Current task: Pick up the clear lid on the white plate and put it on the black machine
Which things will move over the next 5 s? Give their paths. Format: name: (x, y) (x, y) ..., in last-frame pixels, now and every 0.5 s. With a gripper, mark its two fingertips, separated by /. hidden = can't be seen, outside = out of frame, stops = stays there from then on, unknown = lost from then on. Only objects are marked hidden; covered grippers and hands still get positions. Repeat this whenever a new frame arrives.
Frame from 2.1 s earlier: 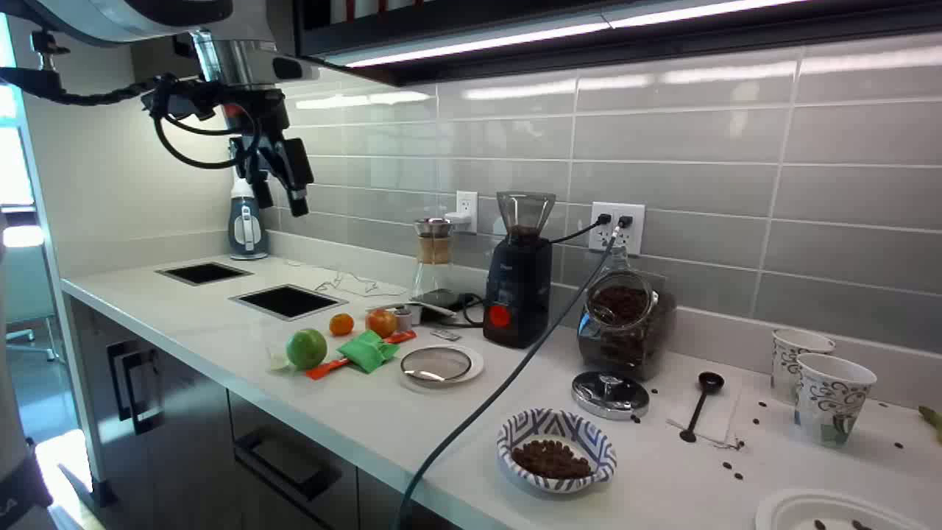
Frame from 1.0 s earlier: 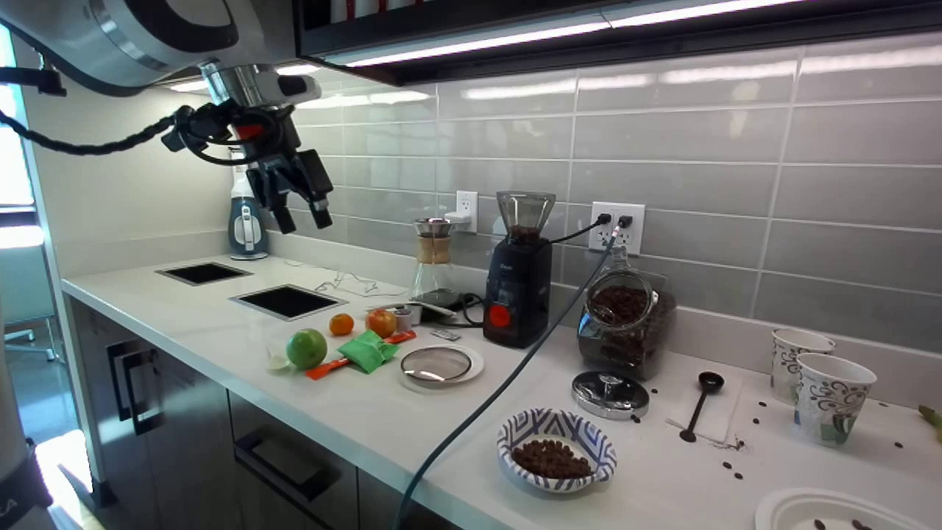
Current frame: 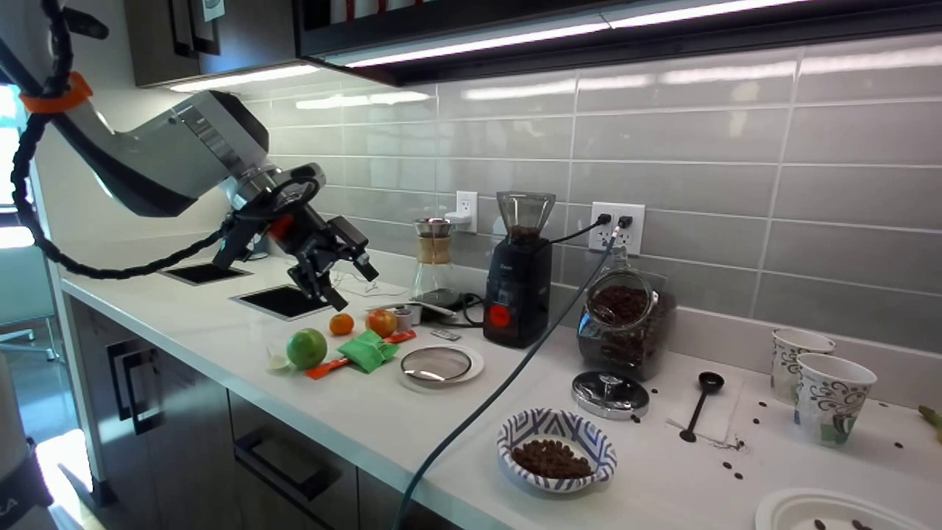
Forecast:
gripper: (376, 278)/(347, 306) (374, 288)/(349, 316) (377, 283)/(353, 317) (387, 299)/(363, 338) (396, 320)/(373, 359) (408, 334)/(386, 373) (415, 331)/(394, 368) (419, 332)/(399, 370) (425, 330)/(405, 367) stops

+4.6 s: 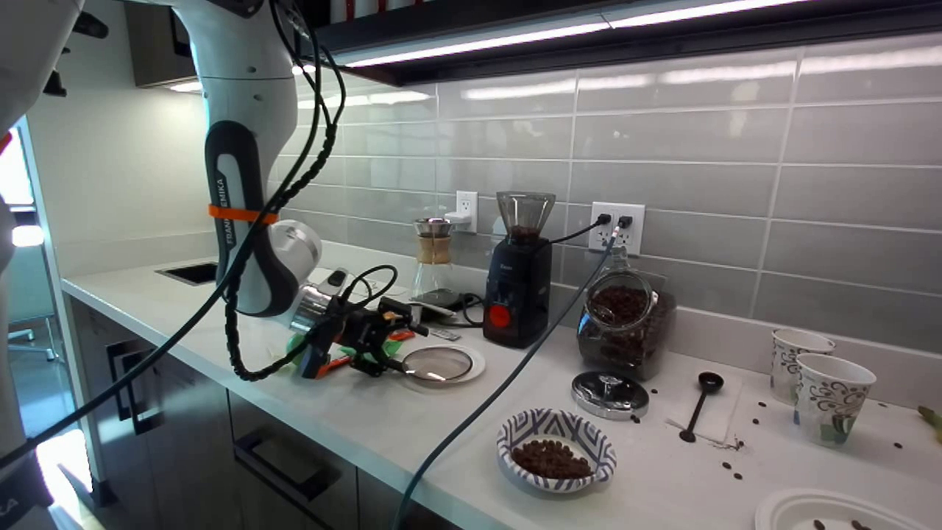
gripper: (427, 332)/(409, 366) (428, 333)/(411, 365) (428, 331)/(411, 366) (424, 342)/(410, 369) (422, 351)/(411, 372) (421, 357)/(417, 366) (424, 351)/(421, 358) (422, 355)/(419, 362) stops

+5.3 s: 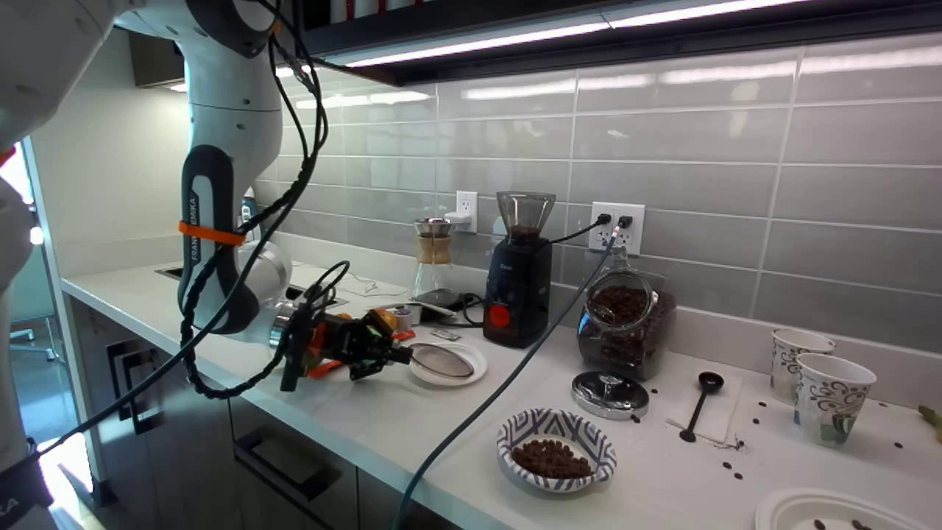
gripper: (412, 352)/(411, 357) (411, 353)/(409, 358) (406, 356)/(405, 361) (400, 362)/(398, 368) (404, 345)/(396, 373) (408, 332)/(396, 371) (412, 332)/(396, 371) (417, 335)/(396, 373) (413, 334)/(390, 373) (418, 329)/(395, 369) (424, 328)/(402, 369)

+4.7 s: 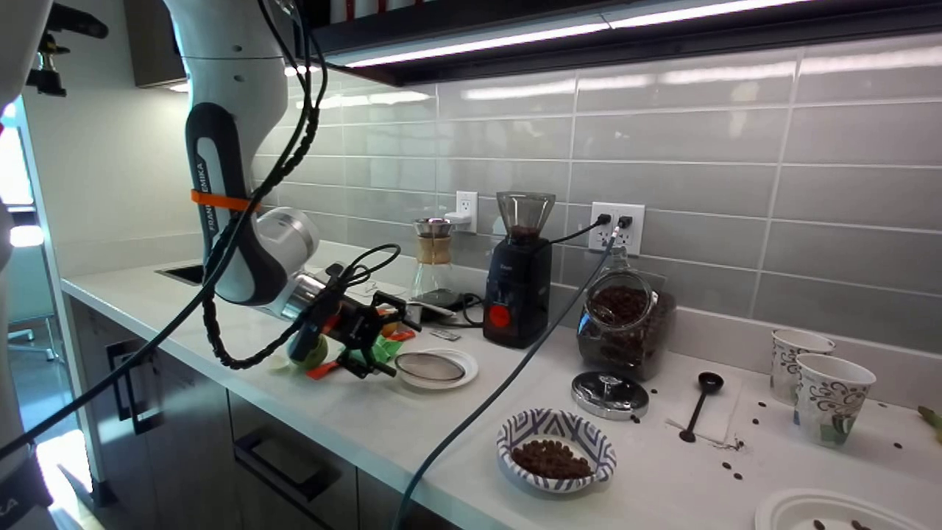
clear round lid: (430, 367) (431, 367) (434, 365) (436, 364) (437, 364) (438, 364) (442, 364) (446, 361) (447, 355) (444, 340) (438, 313)
gripper: (421, 329)/(398, 369) (425, 328)/(403, 369) (426, 334)/(406, 370) (425, 336)/(406, 371) (426, 338)/(408, 369) (426, 340)/(410, 367) (425, 347)/(413, 367) (424, 355)/(419, 362) (427, 342)/(425, 347) (424, 324)/(423, 328) (420, 309)/(419, 314)

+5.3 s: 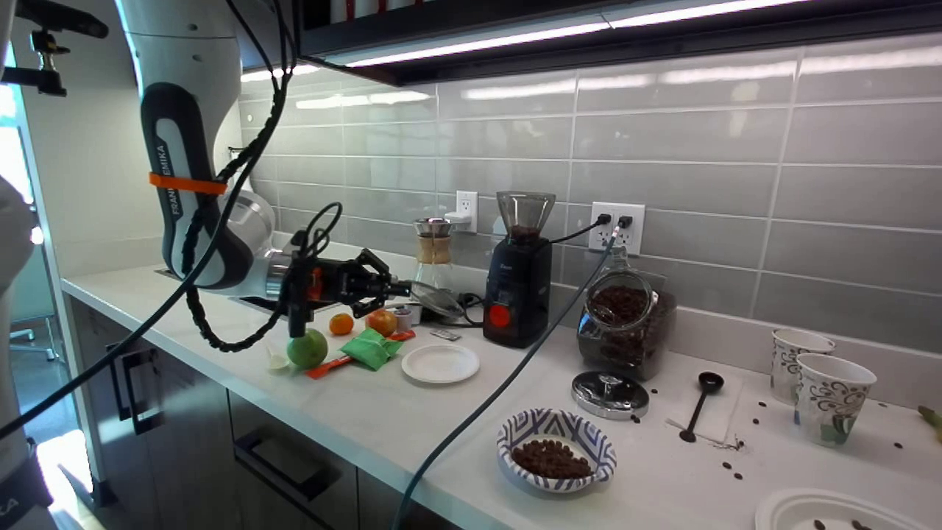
clear round lid: (434, 299) (445, 234) (452, 215) (475, 179) (487, 157) (498, 158) (507, 169) (515, 175) (520, 181) (523, 188) (525, 191)
gripper: (411, 286)/(411, 291) (412, 221)/(412, 226) (419, 209)/(419, 214) (446, 176)/(447, 181) (461, 152)/(462, 157) (474, 153)/(475, 158) (485, 164)/(486, 169) (495, 169)/(496, 174) (498, 173)/(498, 177) (503, 178)/(503, 183) (505, 183)/(506, 187)

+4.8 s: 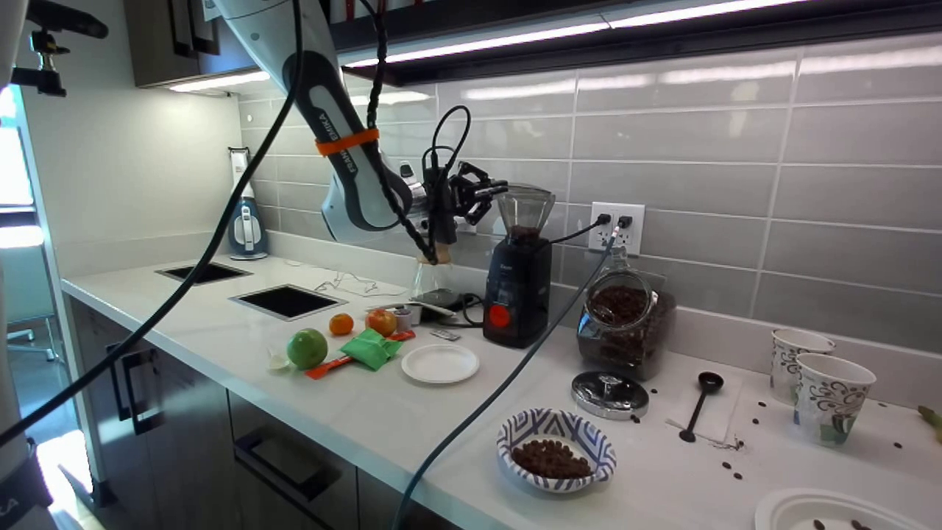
gripper: (504, 182)/(505, 186) (506, 183)/(506, 187) (504, 167)/(507, 189) (498, 147)/(506, 188) (494, 148)/(501, 188) (484, 156)/(489, 197) (493, 158)/(486, 201) (511, 179)/(499, 206) (514, 195)/(508, 202) (504, 203)/(504, 203) (495, 204)/(494, 204)

